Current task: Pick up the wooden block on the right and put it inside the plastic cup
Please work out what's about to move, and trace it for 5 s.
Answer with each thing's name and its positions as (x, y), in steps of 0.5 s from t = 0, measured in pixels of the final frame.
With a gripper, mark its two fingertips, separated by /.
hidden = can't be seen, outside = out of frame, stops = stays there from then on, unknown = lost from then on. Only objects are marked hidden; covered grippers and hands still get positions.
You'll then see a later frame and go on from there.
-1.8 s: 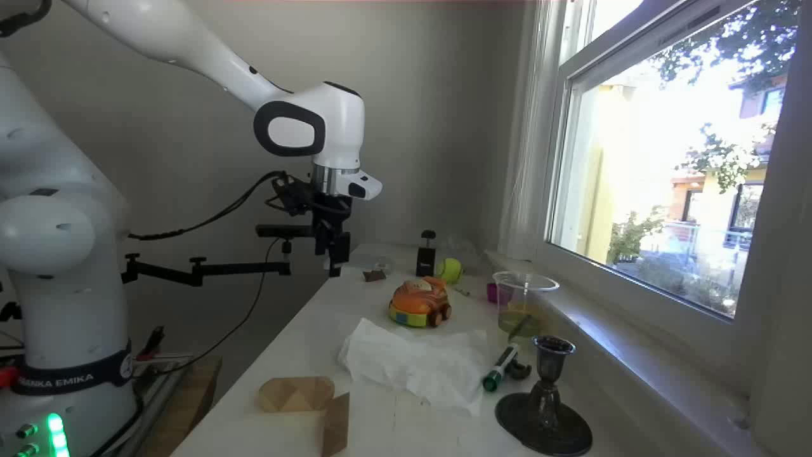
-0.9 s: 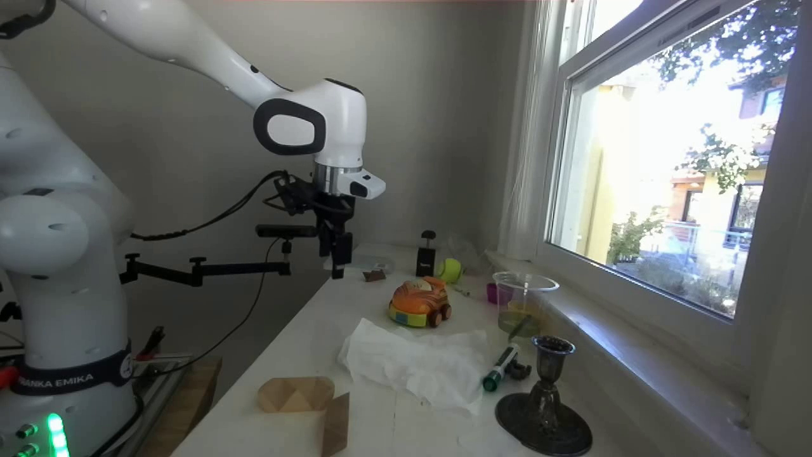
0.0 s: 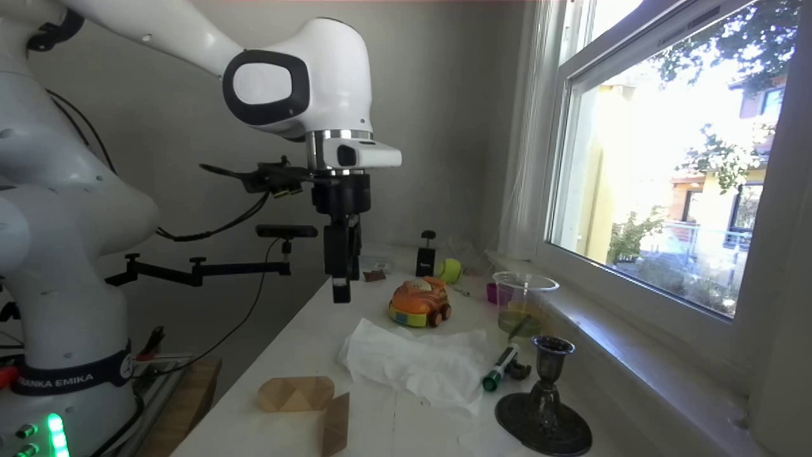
gripper: (342, 302)/(352, 282) (294, 323)/(330, 298) (237, 356)/(290, 313) (250, 338)/(287, 297) (246, 350)/(279, 309) (297, 375)/(300, 334) (307, 390)/(304, 346) (266, 417)/(279, 363) (270, 433)/(284, 375) (311, 418)/(313, 374) (319, 406)/(320, 390)

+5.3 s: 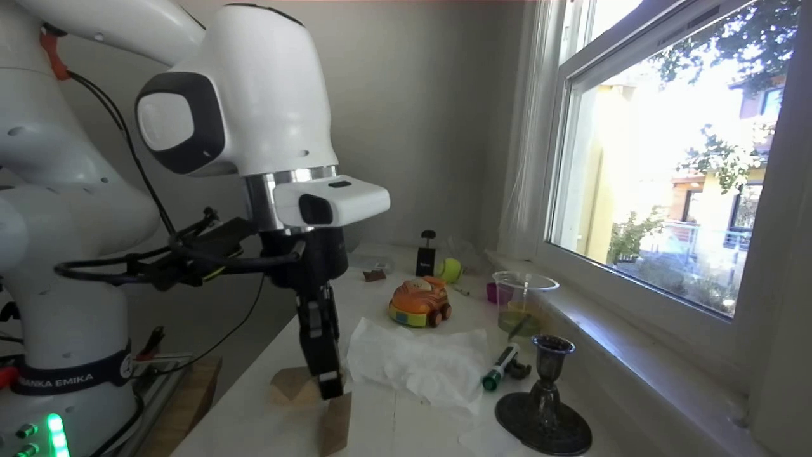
faceted light wooden block: (306, 386) (390, 324) (408, 316) (452, 307) (502, 262) (518, 225) (519, 244) (520, 263) (526, 264) (533, 253) (529, 265)
gripper: (330, 397)/(330, 383) (413, 333)/(407, 326) (432, 317)/(425, 310) (480, 317)/(470, 313) (537, 245)/(524, 247) (533, 208)/(522, 211) (542, 234)/(531, 235) (540, 266)/(528, 265) (547, 259)/(534, 259) (554, 242)/(541, 243) (549, 258)/(536, 258)

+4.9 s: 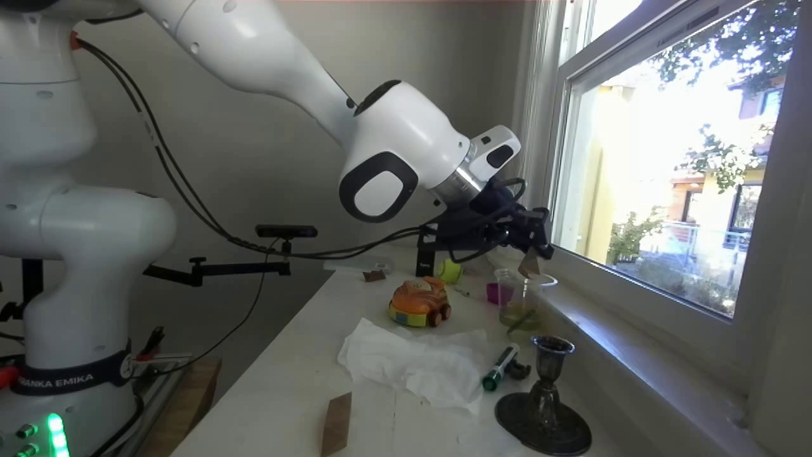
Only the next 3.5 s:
faceted light wooden block: (530, 263) (523, 281) (517, 300) (515, 308) stops
gripper: (549, 255)/(536, 255) (542, 274)/(529, 273) (543, 273)/(512, 271) (559, 237)/(512, 239) (529, 254)/(485, 247) (533, 262)/(488, 260) (540, 281)/(506, 280) (539, 285)/(510, 282)

